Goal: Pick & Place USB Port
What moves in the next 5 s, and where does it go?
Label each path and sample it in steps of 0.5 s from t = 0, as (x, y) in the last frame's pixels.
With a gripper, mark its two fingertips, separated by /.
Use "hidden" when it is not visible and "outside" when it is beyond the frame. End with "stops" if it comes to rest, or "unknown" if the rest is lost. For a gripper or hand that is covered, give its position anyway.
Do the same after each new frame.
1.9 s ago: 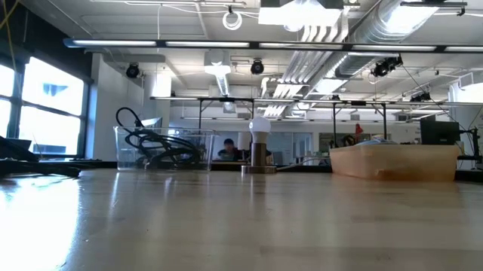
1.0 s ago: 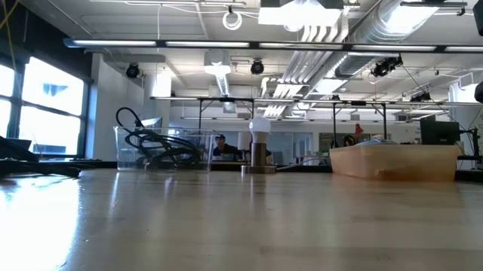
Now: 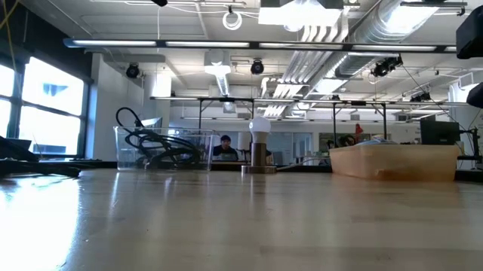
robot's right gripper: outside outside outside outside/(468, 70) outside/(459, 84) outside/(481, 113) outside outside outside outside outside

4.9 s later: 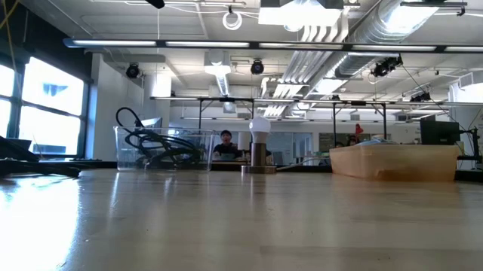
white coiled cable: hidden hidden hidden hidden hidden (429, 45) (390, 79) (377, 109) (379, 136) (380, 146) (380, 146)
robot's left gripper: outside/(163, 4) outside/(163, 4) outside/(163, 4) outside/(163, 4) outside/(163, 3) outside/(166, 2) outside/(162, 4) outside/(162, 5) outside/(158, 7) outside/(158, 7) (113, 27)/(65, 29)
robot's right gripper: outside outside outside outside outside (395, 61)/(394, 61) (378, 79)/(379, 78) (387, 98)/(390, 97) (385, 108)/(391, 103) (389, 93)/(398, 81) (350, 49)/(356, 52)

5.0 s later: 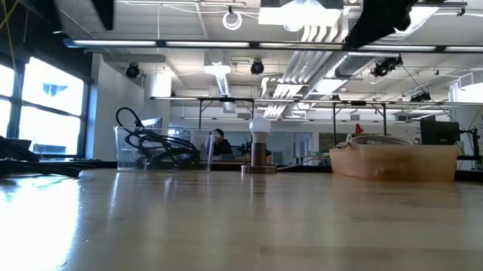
black coiled cable: (35, 168) (35, 168) (35, 168) (35, 168) (35, 168) (38, 166) (56, 145) (113, 92) (158, 80) (173, 107) (178, 134)
robot's left gripper: (113, 27)/(65, 29) (39, 90)/outside (52, 135)/(20, 149) (51, 164)/(32, 172) (37, 174)/(17, 183) (31, 184)/(29, 186) (63, 157)/(63, 158) (133, 91)/(133, 92) (180, 69)/(180, 69) (193, 108)/(194, 108) (190, 109)/(192, 109)
robot's right gripper: (350, 49)/(356, 52) (339, 15)/(336, 27) (343, 48)/(339, 59) (349, 45)/(341, 58) (350, 44)/(341, 58) (357, 42)/(346, 57) (360, 45)/(349, 59) (356, 47)/(347, 59) (354, 50)/(344, 57) (347, 56)/(338, 64) (342, 62)/(334, 68)

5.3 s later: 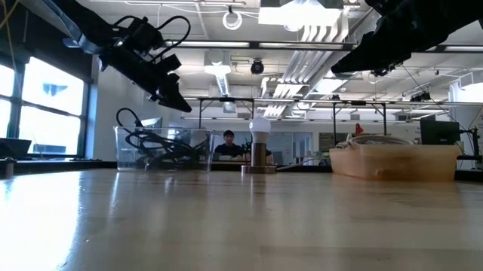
robot's left gripper: (190, 111)/(192, 111) (191, 73)/(192, 72) (135, 20)/(134, 19) (114, 37)/(112, 37) (128, 67)/(125, 67) (131, 63)/(128, 63) (131, 75)/(130, 76) (129, 72)/(126, 74) stops
robot's right gripper: (338, 66)/(332, 71) (333, 54)/(325, 61) (369, 33)/(360, 45) (371, 59)/(362, 70) (366, 68)/(360, 77) (364, 82)/(360, 88) (360, 86)/(362, 89) (361, 86)/(361, 91) (361, 78)/(360, 87) (362, 74)/(360, 88) (363, 79)/(361, 92)

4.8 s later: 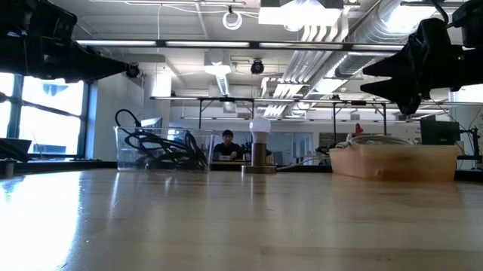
robot's right gripper: (362, 73)/(360, 88) (363, 85)/(363, 86) stops

